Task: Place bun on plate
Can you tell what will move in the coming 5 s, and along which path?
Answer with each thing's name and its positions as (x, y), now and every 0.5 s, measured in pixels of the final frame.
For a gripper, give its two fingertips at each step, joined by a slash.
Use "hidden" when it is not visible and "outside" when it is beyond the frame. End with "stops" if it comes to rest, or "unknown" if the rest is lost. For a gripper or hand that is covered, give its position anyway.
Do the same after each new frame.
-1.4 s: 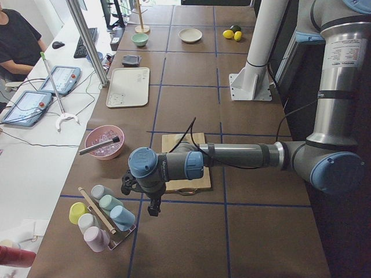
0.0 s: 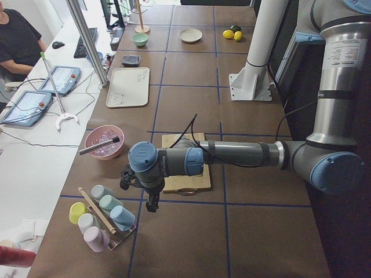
cream round plate: (190, 35) (190, 35) (190, 35) (190, 35) (190, 35) (190, 35) (190, 35) (190, 35) (189, 35) (185, 36) (181, 37)
robot's right gripper: (181, 2)/outside (182, 3)/outside (182, 11)/(183, 7) (186, 22)/(187, 17) (189, 28)/(190, 23) (190, 30)/(190, 25) (190, 30)/(191, 27) (191, 31)/(191, 28) (191, 30)/(191, 30) (191, 29)/(191, 29) (187, 28)/(187, 28)

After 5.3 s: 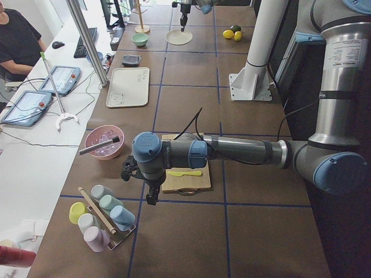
cream round plate: (179, 37) (178, 56) (178, 72) (181, 80) (181, 81) stops
robot's left gripper: (156, 201)/(162, 179) (160, 201)/(166, 179) (160, 201)/(166, 180) (161, 202)/(166, 181) (161, 202)/(166, 180) (160, 200)/(166, 179) (162, 180)/(167, 161) (178, 151)/(178, 134) (184, 142)/(183, 127) (182, 141)/(182, 128) (181, 145)/(181, 132)
robot's right gripper: (182, 31)/(183, 31) (179, 48)/(180, 48) (184, 66)/(184, 66) (186, 72)/(187, 72) (187, 73)/(188, 73) (184, 72)/(187, 69) (177, 59)/(182, 54) (174, 46)/(176, 39) (176, 29)/(176, 23) (180, 16)/(179, 11) (184, 11)/(182, 6)

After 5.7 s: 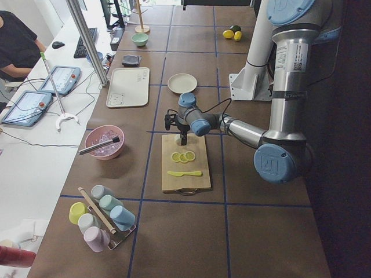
small white bun: (179, 139) (179, 136) (179, 133) (180, 116) (183, 90) (183, 81) (180, 80) (181, 83) stops
robot's left gripper: (183, 145)/(183, 134) (183, 144)/(183, 137) (183, 140)/(183, 138) (182, 121)/(181, 119) (189, 92)/(188, 90) (186, 80)/(186, 78) (183, 84)/(183, 82) (183, 85)/(183, 83) (183, 87)/(183, 83) (183, 87)/(183, 79) (181, 82)/(181, 73)
robot's right gripper: (184, 10)/(183, 5) (184, 10)/(183, 5) (184, 10)/(183, 5) (185, 8)/(183, 3) (187, 6)/(186, 2) (189, 4)/outside stops

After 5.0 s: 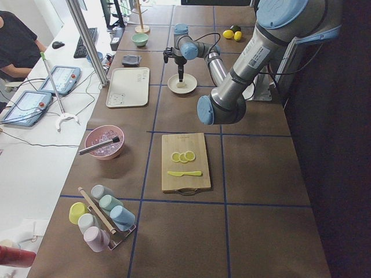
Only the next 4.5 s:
robot's left gripper: (181, 83)/(181, 73) (168, 97)/(170, 87) (152, 131)/(157, 117) (155, 177)/(159, 158) (157, 199)/(161, 178) (162, 204)/(165, 183) stops

